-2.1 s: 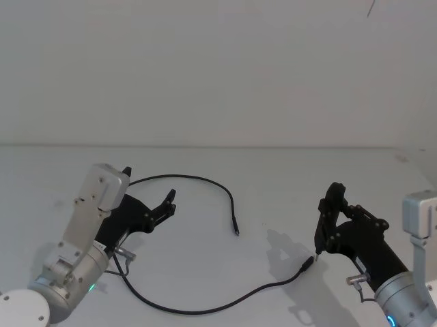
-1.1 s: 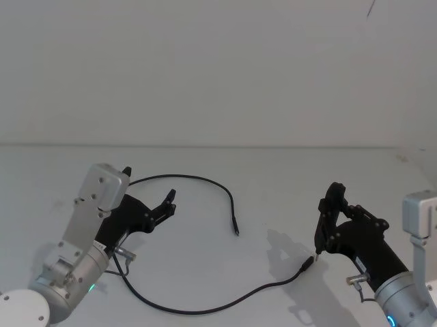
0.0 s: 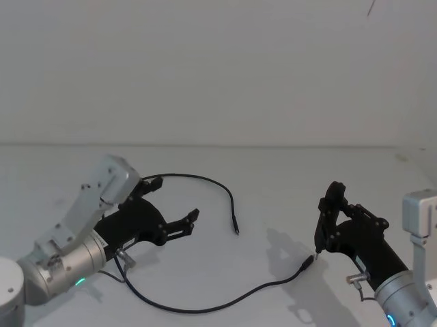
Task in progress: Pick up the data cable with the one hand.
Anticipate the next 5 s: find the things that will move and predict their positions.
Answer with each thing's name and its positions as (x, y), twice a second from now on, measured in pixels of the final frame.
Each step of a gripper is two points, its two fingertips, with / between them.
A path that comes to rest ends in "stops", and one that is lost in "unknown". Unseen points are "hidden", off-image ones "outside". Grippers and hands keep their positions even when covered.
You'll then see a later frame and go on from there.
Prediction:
black data cable: (195, 247) (195, 247) (195, 247) (195, 247) (195, 247) (195, 247) (195, 247) (192, 243) (191, 239) (181, 228) (175, 220)
black voltage tester pen: (328, 218) (328, 215) (328, 215) (328, 215) (328, 216) (328, 217) (328, 218) (328, 218) (333, 211) (345, 185) (351, 167)
robot's left gripper: (163, 178)/(198, 211) (197, 198)/(224, 237) (230, 229)/(251, 270) (242, 240)/(265, 279) (251, 247)/(275, 285) (253, 253)/(276, 290) (258, 261)/(273, 284) (262, 270)/(266, 276) (261, 268)/(262, 271) (251, 248)/(252, 250) (242, 224)/(243, 226)
robot's right gripper: (324, 199)/(337, 196) (324, 199)/(337, 196) (324, 199)/(337, 196) (324, 199)/(337, 196) (324, 199)/(337, 196) (324, 199)/(337, 196) (324, 199)/(337, 196) (324, 199)/(337, 196) (330, 190)/(343, 187) (343, 165)/(356, 162) (354, 145)/(366, 144)

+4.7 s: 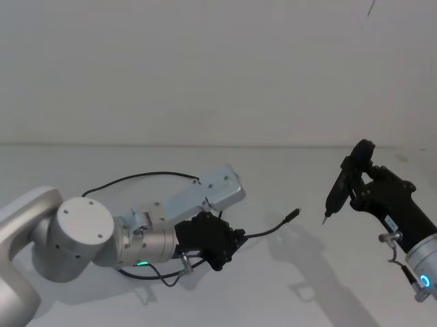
black data cable: (178, 223) (174, 218) stops
black voltage tester pen: (349, 178) (352, 159) (344, 151) (335, 144) (326, 136) (325, 136) (325, 136) (325, 137) (324, 139) (323, 141) (322, 142)
robot's left gripper: (246, 234)/(247, 237) (241, 220)/(242, 223) (239, 216)/(240, 219) stops
robot's right gripper: (349, 156)/(362, 154) (354, 138)/(366, 137) (343, 125)/(354, 124) (330, 120)/(341, 119) (328, 118)/(339, 117) (326, 117)/(337, 116) (325, 118)/(336, 116) (326, 117)/(337, 116) (325, 118)/(336, 117) (323, 120)/(334, 118) (322, 121)/(333, 120)

